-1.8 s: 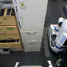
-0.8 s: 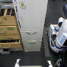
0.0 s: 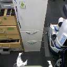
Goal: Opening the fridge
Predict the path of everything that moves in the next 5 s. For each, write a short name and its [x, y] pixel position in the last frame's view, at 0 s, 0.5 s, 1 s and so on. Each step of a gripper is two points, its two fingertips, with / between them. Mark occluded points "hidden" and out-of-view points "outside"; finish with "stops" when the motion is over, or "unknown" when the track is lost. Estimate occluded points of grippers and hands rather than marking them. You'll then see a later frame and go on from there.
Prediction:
robot's right gripper: [23, 53]/[27, 58] [25, 45]/[29, 50] [26, 39]/[30, 43] [26, 33]/[30, 37] [24, 30]/[29, 33] [24, 28]/[28, 30] [22, 25]/[27, 27] [18, 22]/[23, 24] [17, 20]/[22, 21] [17, 20]/[21, 20] [17, 20]/[21, 20]

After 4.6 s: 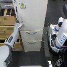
white fridge door: [31, 14] [31, 14] [31, 14] [31, 14] [31, 14] [31, 14] [31, 14] [30, 17] [40, 24] [50, 25] [56, 24]
robot's right gripper: [17, 20]/[21, 20] [17, 20]/[21, 20] [18, 20]/[21, 19] [18, 19]/[20, 19] [18, 20]/[20, 19] [18, 20]/[19, 20] [18, 21]/[19, 21] [19, 27]/[20, 28] [30, 44]/[30, 44] [29, 41]/[30, 44] [26, 30]/[29, 32]

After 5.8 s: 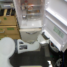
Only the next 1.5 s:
robot's right gripper: [44, 31]/[49, 36] [47, 35]/[52, 41] [33, 37]/[38, 44] [16, 40]/[22, 44]

